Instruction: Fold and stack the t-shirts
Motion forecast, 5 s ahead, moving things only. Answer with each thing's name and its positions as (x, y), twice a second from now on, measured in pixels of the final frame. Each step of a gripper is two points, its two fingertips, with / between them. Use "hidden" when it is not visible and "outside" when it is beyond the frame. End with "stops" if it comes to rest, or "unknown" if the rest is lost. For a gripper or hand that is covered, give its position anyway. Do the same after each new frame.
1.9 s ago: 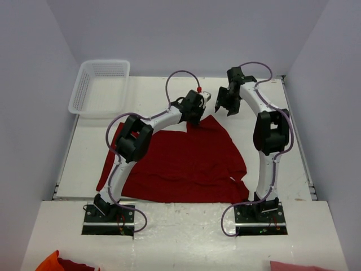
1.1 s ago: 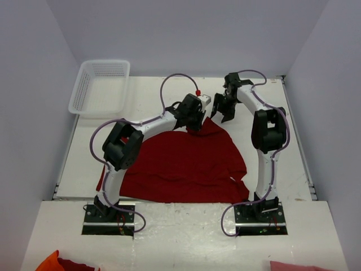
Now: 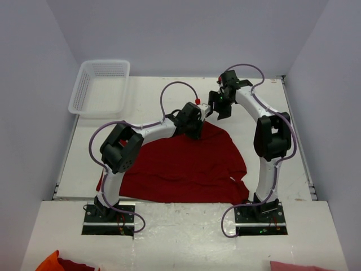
robot's left gripper: (201, 137)/(201, 137) (201, 138)/(201, 138) (200, 138)/(200, 138) (200, 139)/(200, 139) (200, 140)/(200, 140) (201, 141)/(201, 141) (201, 141)/(201, 141) (200, 142)/(200, 142) (195, 140)/(196, 141) (161, 113)/(171, 113) (133, 113)/(140, 113)
robot's right gripper: (207, 117)/(217, 119) (202, 122)/(211, 123) (204, 124)/(211, 125) (204, 125)/(209, 125) (205, 122)/(207, 123) (203, 124)/(208, 125) (204, 126)/(207, 127) (206, 127)/(206, 127) (209, 120)/(209, 120) (211, 124)/(211, 124) (212, 125)/(212, 125)

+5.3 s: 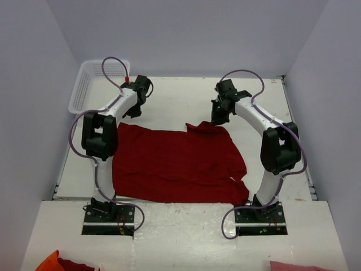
dark red t-shirt: (177, 165) (177, 165) (178, 164) (179, 164) (181, 161) (184, 157) (186, 156) (186, 156) (186, 156) (187, 152) (191, 144)
robot's left gripper: (123, 117)/(130, 117) (120, 120)/(126, 121) (122, 122)/(129, 122) (124, 122)/(130, 123) (125, 122)/(131, 122) (129, 114)/(136, 114) (130, 114)/(136, 114) (127, 116)/(133, 116) (129, 119)/(129, 119) (129, 118)/(129, 118) (135, 112)/(135, 112)
robot's right gripper: (211, 125)/(211, 125) (212, 126)/(212, 126) (222, 116)/(222, 116) (227, 111)/(227, 111) (234, 102)/(234, 102) (234, 100)/(234, 100) (234, 100)/(234, 100) (234, 100)/(234, 100) (235, 100)/(235, 100) (240, 95)/(240, 95) (244, 90)/(244, 90)

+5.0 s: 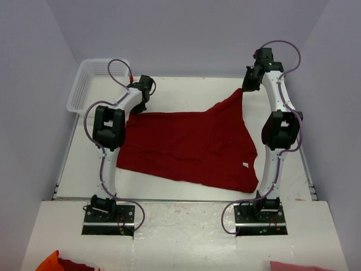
dark red t-shirt: (191, 145) (194, 142) (194, 139) (194, 136) (194, 136) (193, 140) (192, 146) (192, 147) stops
robot's left gripper: (133, 113)/(133, 113) (139, 104)/(139, 104) (138, 99)/(138, 99) (138, 93)/(138, 93) (137, 95)/(137, 95) (137, 103)/(137, 103) (132, 115)/(132, 115) (130, 120)/(130, 120) (131, 120)/(131, 120) (132, 123)/(132, 123) (125, 128)/(131, 128)
robot's right gripper: (243, 91)/(243, 91) (246, 88)/(246, 88) (246, 86)/(246, 86) (246, 86)/(246, 86) (247, 90)/(247, 90) (242, 103)/(242, 103) (241, 127)/(241, 127) (247, 134)/(247, 134) (253, 130)/(253, 130) (247, 138)/(247, 138) (238, 150)/(238, 150)

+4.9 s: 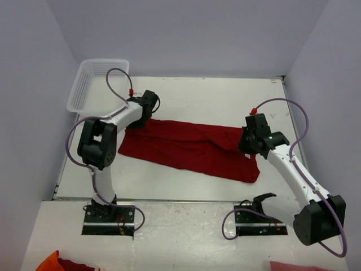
robot's left gripper: (127, 128)/(132, 128) (137, 122)/(143, 121) (140, 121)/(146, 122) (142, 122)/(147, 123) (142, 121)/(148, 122) (143, 121)/(148, 122) (143, 122)/(148, 122) (143, 124)/(149, 125) stops
robot's right gripper: (239, 148)/(239, 148) (235, 153)/(237, 154) (226, 142)/(232, 143) (222, 135)/(228, 137) (222, 138)/(226, 139) (223, 139)/(223, 139) (217, 146)/(218, 146) (209, 149)/(221, 151) (212, 157)/(218, 158) (210, 158)/(215, 159) (207, 154)/(213, 155)

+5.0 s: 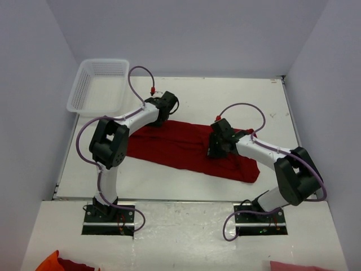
robot's left gripper: (144, 125)/(150, 125) (144, 125)/(150, 125) (144, 125)/(150, 126) (149, 127)/(154, 128) (161, 128)/(166, 129) (156, 122)/(160, 122) (152, 122)/(156, 122) (142, 122)/(146, 122) (137, 125)/(142, 125) (134, 125)/(139, 125) (134, 125)/(139, 124)
robot's right gripper: (207, 155)/(213, 155) (209, 155)/(209, 155) (195, 159)/(196, 159) (194, 164)/(209, 163) (237, 138)/(247, 143) (241, 141)/(247, 145) (245, 139)/(245, 139) (250, 137)/(250, 137) (254, 135)/(254, 135) (258, 133)/(258, 133) (259, 131)/(260, 132)

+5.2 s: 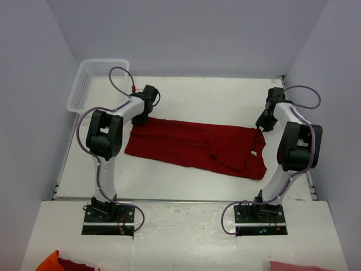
dark red t-shirt: (197, 147) (197, 147) (197, 147) (197, 147) (197, 147) (197, 147) (197, 144) (198, 142) (199, 141) stops
robot's left gripper: (133, 123)/(138, 123) (141, 111)/(141, 111) (143, 122)/(143, 122) (141, 133)/(141, 133) (142, 141)/(142, 141) (142, 142)/(142, 142) (145, 148)/(145, 148) (153, 159)/(153, 159) (183, 145)/(183, 145) (226, 124)/(226, 124) (224, 132)/(224, 132)
robot's right gripper: (260, 129)/(263, 131) (251, 116)/(256, 118) (245, 125)/(245, 125) (240, 132)/(240, 132) (225, 152)/(225, 152) (221, 147)/(221, 147) (217, 136)/(217, 136) (215, 117)/(215, 117) (254, 83)/(254, 83) (253, 117)/(253, 117) (250, 124)/(250, 124)

